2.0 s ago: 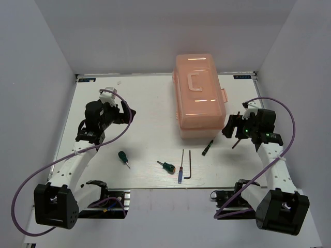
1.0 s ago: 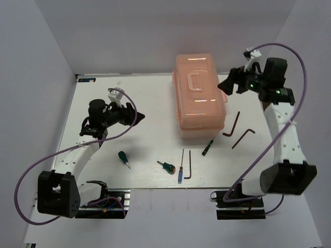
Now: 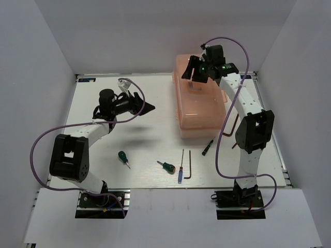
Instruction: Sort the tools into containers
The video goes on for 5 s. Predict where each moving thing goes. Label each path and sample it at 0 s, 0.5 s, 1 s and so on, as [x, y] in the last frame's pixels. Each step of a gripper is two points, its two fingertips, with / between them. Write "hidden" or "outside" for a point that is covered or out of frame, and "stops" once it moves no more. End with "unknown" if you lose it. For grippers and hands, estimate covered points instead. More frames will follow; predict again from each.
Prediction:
pink plastic toolbox: [200, 96] [200, 96] [200, 97] [200, 97] [200, 97] [199, 97] [198, 96] [198, 95] [196, 91] [188, 90] [184, 95]
robot's left gripper: [148, 105]/[155, 107] [160, 91]/[166, 93] [177, 83]/[181, 85] [190, 81]/[196, 83] [192, 82]/[199, 83] [192, 80]/[196, 80] [193, 80]/[196, 80] [194, 80]/[196, 79] [189, 75]/[191, 75] [148, 79]/[149, 79] [118, 90]/[132, 87]
robot's right gripper: [183, 78]/[192, 80] [186, 78]/[191, 80] [186, 77]/[191, 79] [187, 77]/[191, 80] [192, 73]/[199, 77] [228, 82]/[238, 85] [224, 96]/[231, 100] [224, 99]/[224, 99] [226, 97]/[227, 98] [228, 96]/[228, 96] [230, 97]/[230, 97]

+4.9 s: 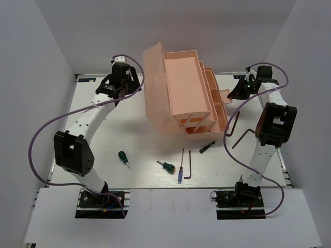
pink plastic toolbox: [185, 94] [181, 101] stops
large brown hex key: [233, 125] [233, 125] [233, 125] [233, 125] [233, 125] [245, 123] [233, 103] [216, 109] [206, 118] stops
robot's left gripper: [123, 89]/[137, 86] [108, 95]/[122, 90] [135, 118]/[135, 118] [142, 135]/[149, 137] [148, 135]/[154, 140] [160, 146]/[166, 151] [179, 155]/[184, 162] [186, 154]/[191, 163] [174, 156]/[180, 165] [165, 158]/[175, 168] [167, 160]/[176, 170]
robot's right gripper: [229, 97]/[230, 97] [229, 97]/[230, 98] [248, 103]/[248, 103] [237, 123]/[242, 124] [235, 125]/[236, 125] [246, 126]/[246, 126] [236, 101]/[236, 101] [214, 102]/[218, 102] [242, 112]/[242, 112] [239, 135]/[242, 136] [239, 138]/[243, 139]

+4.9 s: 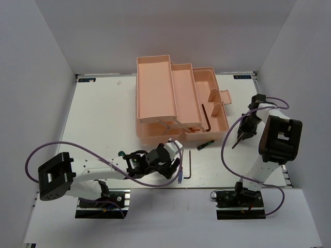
medium brown hex key: [243, 138] [241, 138] [243, 126] [225, 107] [214, 117] [212, 120] [212, 120] hidden [212, 120] stops
thin dark hex key: [189, 165] [189, 165] [189, 165] [189, 165] hidden hidden hidden hidden hidden [208, 114] [208, 114]
robot's left gripper: [166, 160]/[176, 169] [173, 158]/[183, 167] [192, 161]/[198, 166] [189, 164]/[196, 168] [190, 164]/[196, 167] [195, 166]/[195, 166] [200, 169]/[200, 169] [218, 139]/[218, 139] [219, 107]/[219, 107] [212, 99]/[223, 103] [202, 143]/[207, 150]
robot's right gripper: [239, 138]/[243, 139] [241, 138]/[241, 138] [243, 127]/[243, 127] [226, 105]/[226, 105] [213, 111]/[221, 112] [220, 107]/[230, 109] [232, 110]/[245, 114] [241, 117]/[253, 123] [238, 129]/[238, 129] [222, 139]/[227, 137] [234, 137]/[235, 137]

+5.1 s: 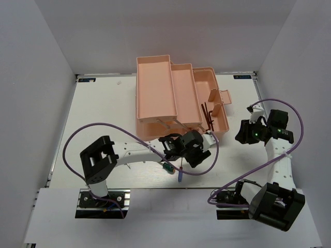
slim black-green screwdriver: hidden hidden hidden [215, 143] [215, 143] hidden hidden [221, 149] [224, 143] hidden hidden
robot's left gripper: [195, 151]/[201, 161] [192, 151]/[199, 160] [198, 148]/[204, 157] [204, 149]/[205, 151] [200, 146]/[206, 155] [206, 143]/[212, 151] [209, 145]/[210, 147] [209, 152]/[210, 154] [208, 129]/[210, 132] [192, 94]/[195, 94] [185, 94]/[196, 97]
robot's right gripper: [236, 138]/[241, 137] [236, 138]/[243, 138] [235, 136]/[241, 136] [235, 136]/[241, 136] [235, 136]/[241, 136] [235, 135]/[241, 136] [237, 135]/[243, 135] [243, 132]/[251, 133] [242, 132]/[242, 132] [235, 134]/[236, 134] [220, 142]/[223, 137]

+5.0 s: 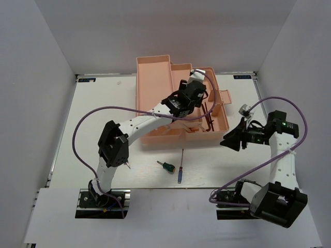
blue-handled screwdriver: [181, 167] [181, 167] [181, 167] [181, 167] [181, 167] [182, 168] [182, 169] [189, 164] [202, 147] [200, 98] hidden
robot's left gripper: [185, 94]/[196, 97] [159, 111]/[171, 115] [127, 154]/[140, 155] [125, 159]/[138, 158] [124, 161]/[137, 160] [126, 161]/[139, 160] [136, 163]/[148, 163] [148, 164]/[160, 163] [161, 165]/[174, 161] [162, 170]/[174, 163] [160, 172]/[172, 163]
robot's right gripper: [220, 142]/[223, 137] [201, 166]/[202, 164] [186, 169]/[191, 164] [173, 170]/[179, 164] [176, 168]/[182, 164] [178, 171]/[183, 166] [181, 170]/[182, 169] [188, 166]/[189, 165] [200, 151]/[200, 149] [199, 99]/[200, 98] [176, 98]/[186, 96]

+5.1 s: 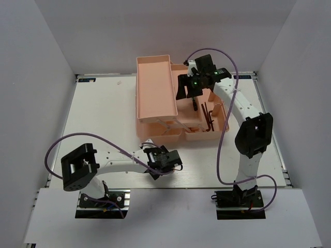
stubby green screwdriver with orange cap: hidden hidden hidden [160, 107] hidden hidden hidden [143, 95] stops
stubby dark green screwdriver: hidden hidden [124, 159] hidden [124, 159] [124, 159] [124, 159] [124, 158] [125, 157] [131, 131] [153, 95]
robot's left gripper: [160, 172]/[171, 163] [167, 168]/[173, 163] [175, 171]/[182, 170] [158, 111]/[167, 111] [151, 88]/[159, 87] [144, 84]/[160, 83] [137, 83]/[157, 88] [113, 79]/[135, 86] [72, 107]/[93, 98] [61, 122]/[71, 116] [118, 124]/[129, 122]
robot's right gripper: [177, 98]/[187, 97] [191, 103]/[201, 102] [202, 124]/[202, 124] [206, 150]/[207, 150] [179, 167]/[180, 158] [151, 175]/[155, 163] [122, 167]/[130, 154] [121, 161]/[127, 152] [126, 170]/[128, 164] [120, 135]/[121, 128] [151, 93]/[156, 87]

